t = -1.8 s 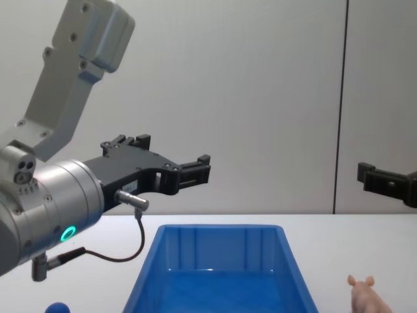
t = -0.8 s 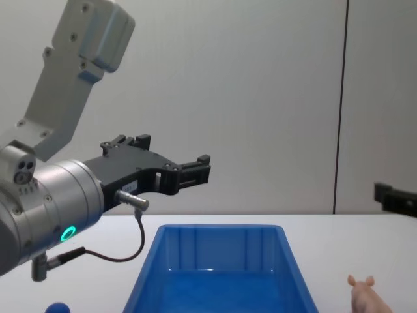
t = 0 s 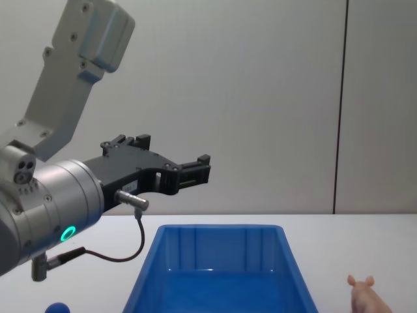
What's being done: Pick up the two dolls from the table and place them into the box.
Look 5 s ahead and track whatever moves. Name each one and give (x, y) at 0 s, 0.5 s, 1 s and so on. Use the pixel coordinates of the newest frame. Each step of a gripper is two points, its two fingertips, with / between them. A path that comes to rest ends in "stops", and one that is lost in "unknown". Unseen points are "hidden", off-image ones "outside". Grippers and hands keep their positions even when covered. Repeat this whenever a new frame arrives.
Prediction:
brown toy lion: hidden hidden hidden hidden (397, 210) (315, 192) (263, 254) (222, 304) stops
right gripper: outside outside outside outside (400, 222)/(416, 215) (319, 202)/(339, 195) (285, 220)/(318, 208) (268, 236)/(313, 221) (317, 247)/(366, 233) (334, 278)/(380, 268) (350, 309)/(394, 302)

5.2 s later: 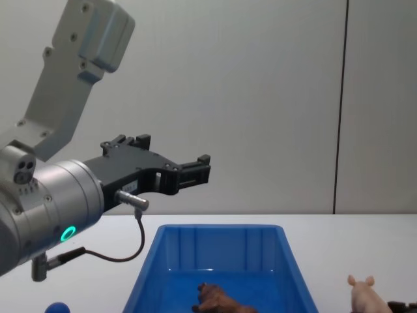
pink toy pig: (369, 301) (362, 286) (344, 231) (273, 231) (207, 283) (192, 295) stops
left gripper: (145, 142)/(205, 162) (145, 142)/(205, 162) (145, 142)/(205, 162) (145, 142)/(205, 162) (145, 142)/(205, 162) (144, 142)/(204, 163) (139, 144)/(200, 165) (91, 171)/(155, 194) (38, 231)/(108, 254) outside outside
right gripper: (356, 312)/(392, 308) (360, 299)/(388, 291) (340, 241)/(369, 233) (282, 213)/(314, 204) (253, 221)/(292, 210) (285, 228)/(330, 213) (329, 227)/(375, 212) (346, 226)/(392, 210) (351, 226)/(397, 210) stops

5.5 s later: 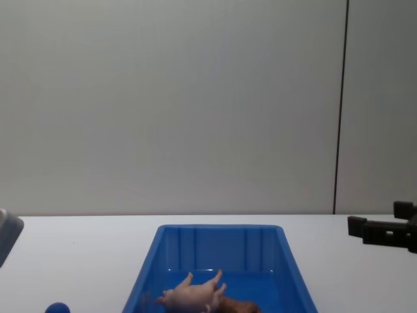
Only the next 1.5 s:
blue toy figure: (57, 310) (94, 302) (131, 294) (168, 286)

